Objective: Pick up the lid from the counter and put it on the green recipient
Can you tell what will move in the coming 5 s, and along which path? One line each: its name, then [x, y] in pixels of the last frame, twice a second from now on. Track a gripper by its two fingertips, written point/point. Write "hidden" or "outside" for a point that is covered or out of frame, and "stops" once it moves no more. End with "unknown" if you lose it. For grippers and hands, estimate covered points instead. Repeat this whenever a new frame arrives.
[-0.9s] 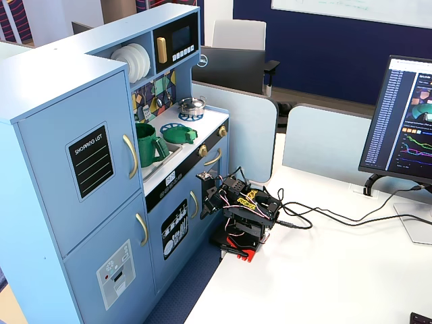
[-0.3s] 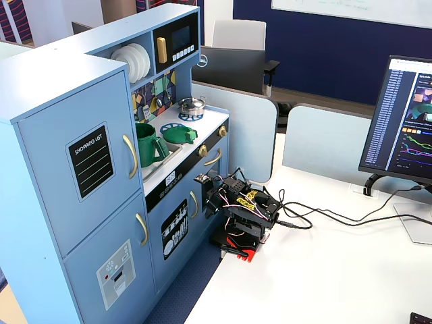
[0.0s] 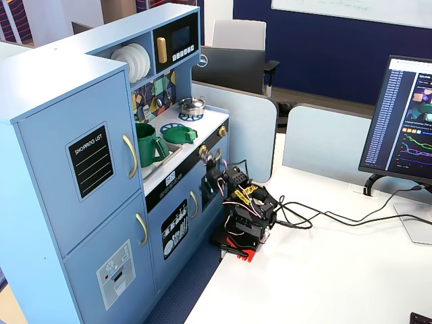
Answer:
green lid with block handle: [180, 135] [180, 135] [180, 135] [180, 135] [177, 130] [161, 115] [148, 118] [144, 124] [144, 126] stops
black robot gripper: [203, 205]/[205, 203] [190, 143]/[194, 142] [186, 138]/[194, 136] [185, 137]/[191, 134] [182, 131]/[187, 127] [168, 117]/[174, 113] [155, 119]/[162, 114] [150, 125]/[157, 119] [148, 128]/[157, 121] [146, 132]/[157, 122] [152, 129]/[170, 117]

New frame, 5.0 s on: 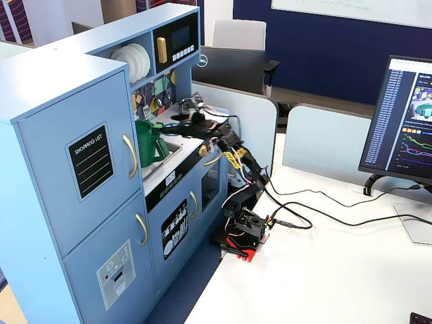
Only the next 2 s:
black robot gripper: [152, 129]/[170, 117] [190, 179]/[196, 172] [202, 220]/[204, 216] stops

